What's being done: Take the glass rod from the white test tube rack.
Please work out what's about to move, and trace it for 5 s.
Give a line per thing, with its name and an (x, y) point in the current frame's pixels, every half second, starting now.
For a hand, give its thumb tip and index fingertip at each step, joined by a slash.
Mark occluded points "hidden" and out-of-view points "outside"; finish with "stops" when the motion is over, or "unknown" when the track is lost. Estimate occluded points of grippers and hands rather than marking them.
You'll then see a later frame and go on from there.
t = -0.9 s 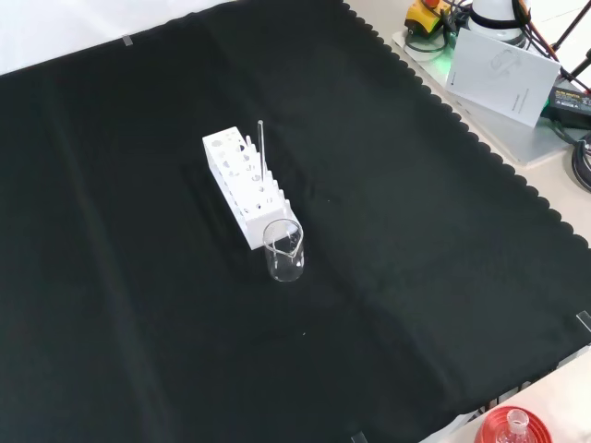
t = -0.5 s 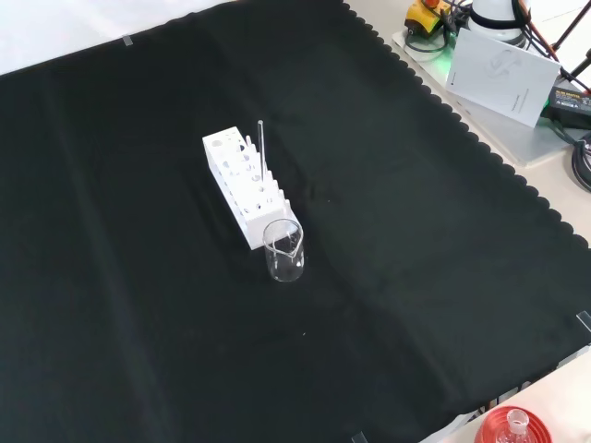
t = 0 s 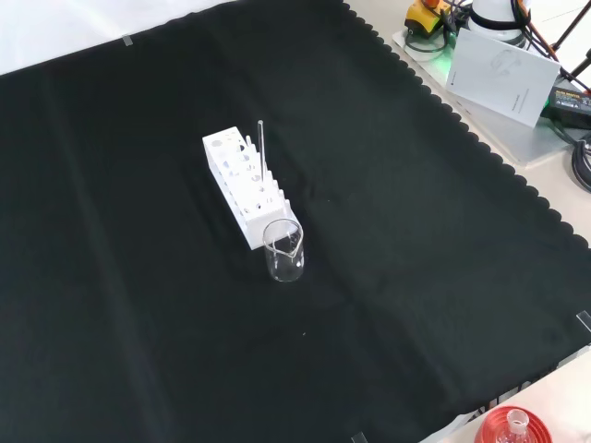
white five-fingered robot hand: outside outside outside (318, 71)/(238, 63) (315, 86)/(238, 83) (312, 102)/(237, 105) (299, 107)/(228, 111) (291, 128)/(224, 137) (283, 136)/(221, 147) (279, 134)/(230, 147) (276, 137)/(240, 145)

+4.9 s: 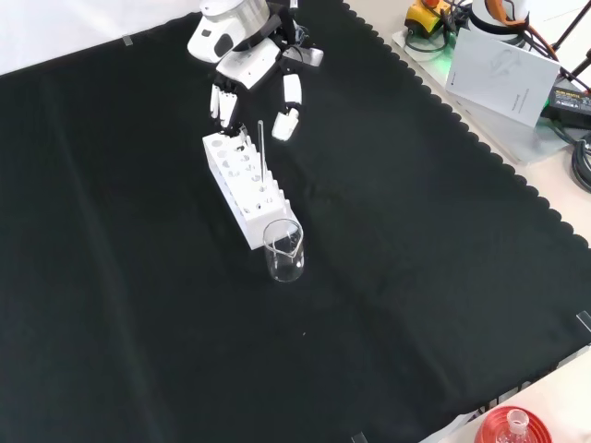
clear glass rod: (262, 170) (262, 170) (261, 173) (260, 168) (258, 157) (258, 152) (259, 147) (260, 140) (263, 130) (266, 125) (270, 122)
white five-fingered robot hand: (278, 137)/(237, 146) (271, 140)/(250, 143) (267, 146)/(255, 144) (264, 142)/(253, 141) (262, 130)/(250, 131) (264, 124)/(251, 125) (266, 117)/(252, 119) (268, 109)/(255, 111) (273, 99)/(260, 100) (278, 94)/(265, 94) (283, 90)/(269, 90)

